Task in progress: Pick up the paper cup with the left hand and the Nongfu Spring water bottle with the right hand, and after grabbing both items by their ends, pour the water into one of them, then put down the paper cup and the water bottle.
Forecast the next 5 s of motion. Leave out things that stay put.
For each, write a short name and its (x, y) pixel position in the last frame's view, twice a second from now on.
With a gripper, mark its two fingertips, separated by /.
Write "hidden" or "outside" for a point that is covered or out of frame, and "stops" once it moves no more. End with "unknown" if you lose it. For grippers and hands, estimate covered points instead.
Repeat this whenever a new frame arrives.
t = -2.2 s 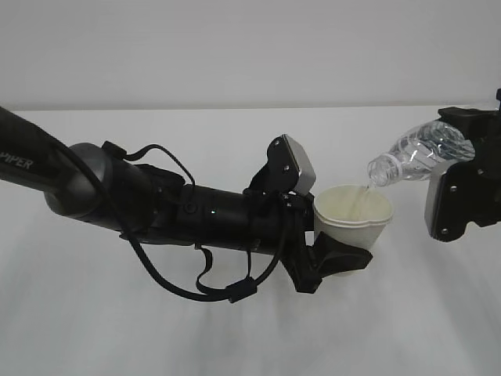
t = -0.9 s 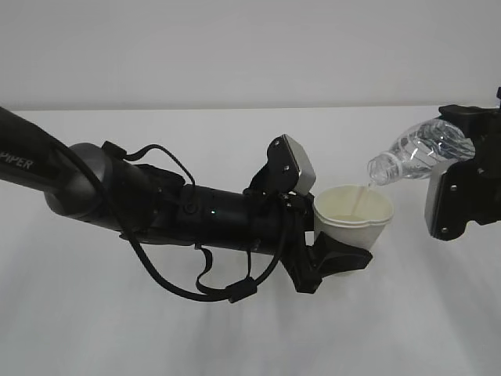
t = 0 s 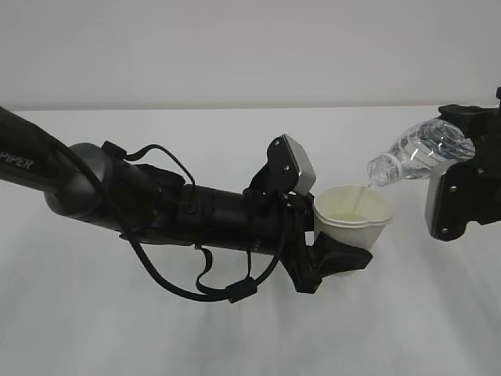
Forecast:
clear water bottle with green label: (431, 150) (431, 150) (429, 148) (427, 148) (427, 148) (427, 148) (427, 148) (427, 148) (427, 147) (429, 143) (436, 132)
robot's left gripper: (345, 222)/(361, 248) (345, 222)/(361, 248) (345, 222)/(361, 248) (345, 222)/(361, 248) (345, 222)/(361, 248) (345, 222)/(361, 248) (345, 222)/(361, 248) (345, 223)/(360, 249) (345, 222)/(360, 249) (344, 217)/(361, 241) (344, 213)/(361, 236)

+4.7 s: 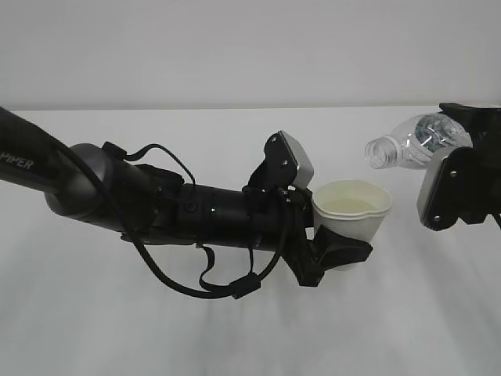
white paper cup: (350, 222) (350, 216) (349, 210) (347, 203) (334, 192) (315, 185) (303, 183) stops
clear water bottle with green label: (430, 141) (439, 127) (449, 113) (461, 117) (455, 142) (432, 159) (416, 172) (410, 177) (409, 181) (409, 185) (409, 186)
robot's left gripper: (344, 216)/(361, 241) (343, 210)/(361, 232) (345, 204)/(363, 227) (345, 198)/(363, 223) (330, 186)/(348, 208) (312, 179)/(328, 201) (299, 177)/(314, 198) stops
robot's right gripper: (435, 143)/(445, 111) (431, 143)/(448, 111) (426, 137)/(455, 113) (430, 122)/(464, 111) (413, 165)/(444, 160) (393, 179)/(421, 175) (382, 189)/(407, 186) (380, 192)/(405, 188) (375, 193)/(401, 189) (377, 200)/(403, 196) (375, 201)/(406, 196)

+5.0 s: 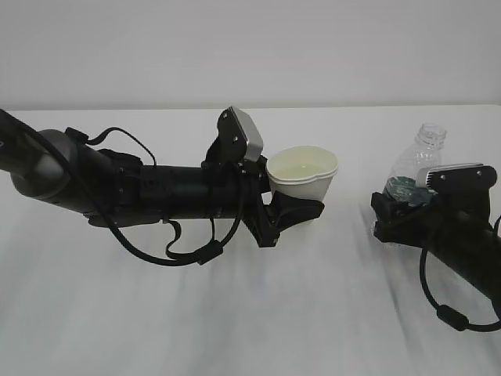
white paper cup: (301, 183) (301, 183) (301, 183) (301, 183) (297, 184) (275, 172) (247, 159) (218, 159) (190, 161) (169, 167) (148, 173)
robot's left gripper: (299, 179)/(314, 200) (299, 179)/(314, 200) (299, 179)/(314, 200) (299, 178)/(314, 200) (294, 179)/(309, 199) (273, 169)/(288, 187) (245, 157)/(260, 172) (208, 158)/(222, 170) (190, 160)/(206, 172) (174, 159)/(192, 169) (148, 168)/(169, 175)
robot's right gripper: (375, 201)/(406, 196) (372, 204)/(410, 198) (375, 219)/(413, 212) (383, 211)/(424, 204) (388, 230)/(429, 222) (394, 223)/(436, 214) (394, 223)/(436, 214) (394, 223)/(436, 214) (394, 220)/(435, 211) stops

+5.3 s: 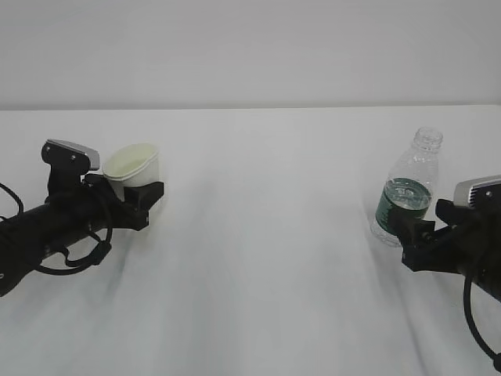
white paper cup: (135, 176) (125, 180) (115, 180) (110, 176) (114, 170) (116, 171) (120, 173) (122, 176) (124, 180) stops
robot's left gripper: (134, 179)/(156, 185) (124, 185)/(147, 190) (111, 185)/(135, 187) (105, 182)/(129, 186) (108, 163)/(133, 166) (112, 175)/(136, 179) (113, 176)/(137, 180) (118, 177)/(141, 181) (120, 182)/(143, 186) (122, 183)/(145, 188) (122, 184)/(153, 192)
robot's right gripper: (391, 218)/(432, 209) (387, 226)/(427, 217) stops

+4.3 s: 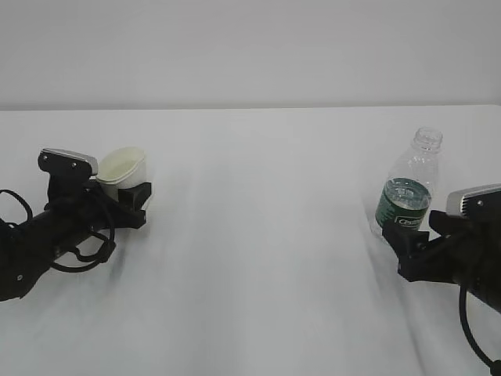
robot's left gripper: (121, 183)/(144, 187) (123, 184)/(150, 190) (120, 183)/(155, 192) (120, 183)/(156, 193) (109, 181)/(146, 189) (98, 187)/(136, 195) (83, 207)/(120, 210) (64, 208)/(101, 209) (48, 153)/(86, 154) (4, 121)/(47, 123) outside/(6, 109)
robot's right gripper: (386, 229)/(425, 220) (386, 229)/(425, 220) (386, 229)/(425, 220) (386, 229)/(425, 220) (386, 229)/(425, 219) (386, 231)/(425, 222) (395, 228)/(435, 219) (411, 223)/(454, 217) (423, 220)/(460, 215) (447, 184)/(485, 182) (449, 166)/(488, 166)

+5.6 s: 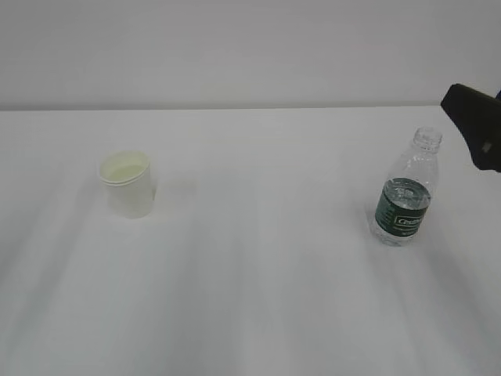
robot's right gripper: (449, 95)/(491, 95) (488, 77)/outside outside outside outside outside stops

